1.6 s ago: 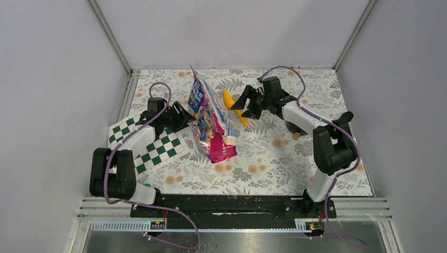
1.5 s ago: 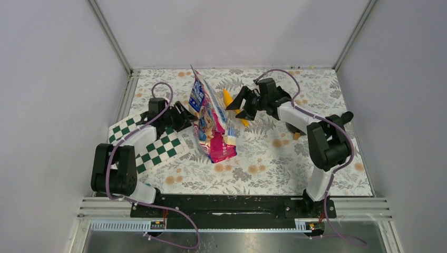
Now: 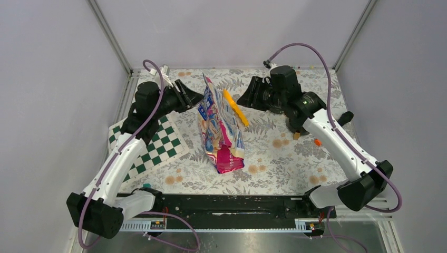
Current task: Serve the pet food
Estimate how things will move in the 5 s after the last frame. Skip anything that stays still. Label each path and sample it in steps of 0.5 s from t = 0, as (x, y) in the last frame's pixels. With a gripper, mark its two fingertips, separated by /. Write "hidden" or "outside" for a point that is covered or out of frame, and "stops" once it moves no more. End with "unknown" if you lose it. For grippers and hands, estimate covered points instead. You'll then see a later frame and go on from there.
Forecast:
robot's left gripper: (199, 98)/(204, 96) (207, 94)/(210, 92) (210, 96)/(211, 95) (212, 100)/(213, 99) (214, 101)/(216, 100) (217, 99)/(217, 99) (215, 99)/(215, 99) (214, 100)/(215, 100) (214, 102)/(216, 100) (216, 100)/(216, 100) (204, 97)/(205, 97)
robot's right gripper: (237, 102)/(244, 104) (228, 105)/(236, 106) (226, 105)/(234, 105) (225, 106)/(233, 107) (219, 106)/(231, 104) (218, 103)/(220, 103) (218, 103)/(218, 103) (219, 103)/(219, 103) (219, 104)/(221, 104) (220, 104)/(220, 104) (231, 99)/(231, 99)

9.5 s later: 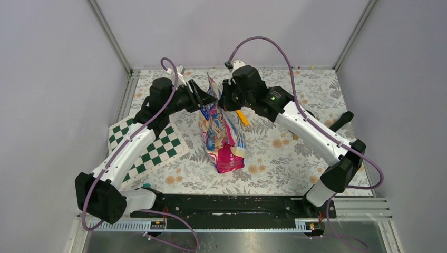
colorful pet food bag: (222, 129) (223, 129) (223, 129) (223, 129) (223, 129) (223, 130) (223, 128) (222, 126) (219, 124) (211, 119) (206, 117)
robot's left gripper: (211, 101)/(216, 99) (217, 103)/(219, 102) (220, 103)/(220, 103) (219, 103)/(219, 103) (217, 103)/(217, 103) (211, 107)/(211, 107) (214, 102)/(218, 101) (216, 103)/(217, 103) (200, 102)/(200, 102) (182, 93)/(183, 92) (177, 94)/(178, 94)
robot's right gripper: (219, 104)/(219, 104) (221, 104)/(221, 104) (220, 107)/(224, 106) (224, 105)/(224, 105) (224, 104)/(224, 104) (233, 103)/(233, 103) (224, 104)/(230, 101) (226, 103)/(226, 103) (238, 96)/(238, 96) (234, 91)/(234, 91) (228, 90)/(229, 90)

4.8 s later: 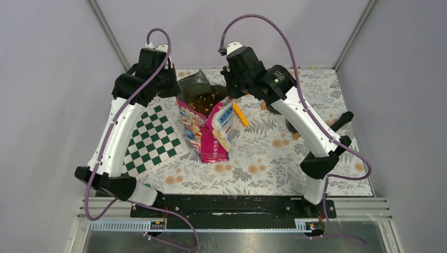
orange plastic scoop: (235, 107) (235, 107) (235, 106) (236, 106) (236, 105) (241, 71) (225, 64) (215, 61) (216, 56) (217, 57) (215, 64)
robot's left gripper: (178, 90)/(179, 90) (159, 84)/(177, 79) (151, 72)/(174, 66) (163, 66)/(183, 62) (167, 67)/(186, 62) (173, 69)/(191, 64) (189, 67)/(202, 60) (190, 65)/(200, 57) (190, 64)/(199, 55) (189, 64)/(199, 53) (190, 58)/(191, 56)
robot's right gripper: (230, 89)/(230, 89) (223, 81)/(241, 76) (247, 110)/(262, 109) (242, 120)/(253, 118) (244, 121)/(246, 121) (250, 101)/(254, 100) (243, 83)/(247, 80) (241, 72)/(245, 68) (246, 62)/(249, 58) (245, 63)/(248, 60) (240, 67)/(243, 63)

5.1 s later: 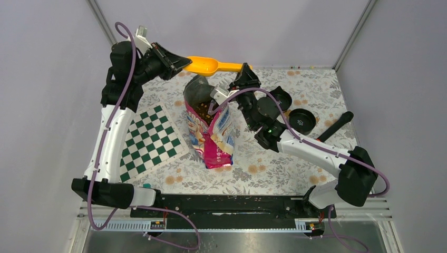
orange plastic scoop: (214, 66) (209, 57) (198, 44) (206, 48) (214, 53) (218, 55) (219, 56) (222, 60) (228, 69) (232, 76) (234, 82)
robot's left gripper: (190, 61)/(191, 60) (183, 57)/(184, 56) (171, 48)/(172, 47) (181, 45)/(182, 45) (189, 50)/(190, 50) (197, 55)/(198, 55) (196, 55)/(197, 55) (194, 57)/(198, 53) (171, 81)/(185, 75) (191, 97)/(192, 97) (191, 85)/(192, 85)
robot's right gripper: (240, 67)/(243, 64) (237, 75)/(253, 59) (253, 72)/(275, 61) (237, 57)/(237, 64) (241, 43)/(235, 52) (236, 51)/(235, 58) (236, 50)/(236, 55) (236, 51)/(236, 54) (242, 62)/(244, 64) (244, 68)/(246, 70) (246, 72)/(248, 73)

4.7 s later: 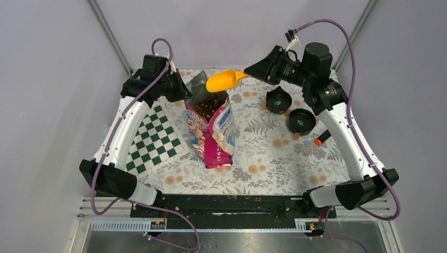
colorful pet food bag: (210, 120) (211, 116) (215, 114) (233, 126) (232, 128) (225, 127) (216, 123) (212, 121) (210, 121) (210, 121) (205, 120)
orange plastic scoop: (233, 78) (235, 85) (240, 92) (268, 114) (263, 120) (251, 117) (241, 109) (239, 103) (237, 99) (240, 94) (236, 89)
robot's left gripper: (191, 95)/(191, 95) (191, 80)/(191, 80) (207, 80)/(208, 80) (244, 97)/(245, 97) (258, 106)/(258, 106) (244, 100)/(245, 100) (228, 93)/(228, 93) (211, 89)/(212, 89) (204, 87)/(205, 87) (207, 88)/(208, 88) (198, 86)/(198, 86)
robot's right gripper: (245, 70)/(247, 72) (246, 74)/(248, 75) (246, 83)/(250, 85) (267, 108)/(271, 110) (268, 119)/(270, 122) (247, 117)/(249, 119) (240, 105)/(242, 108) (250, 96)/(250, 100) (252, 93)/(253, 96) (253, 89)/(255, 91) (252, 85)/(252, 88)

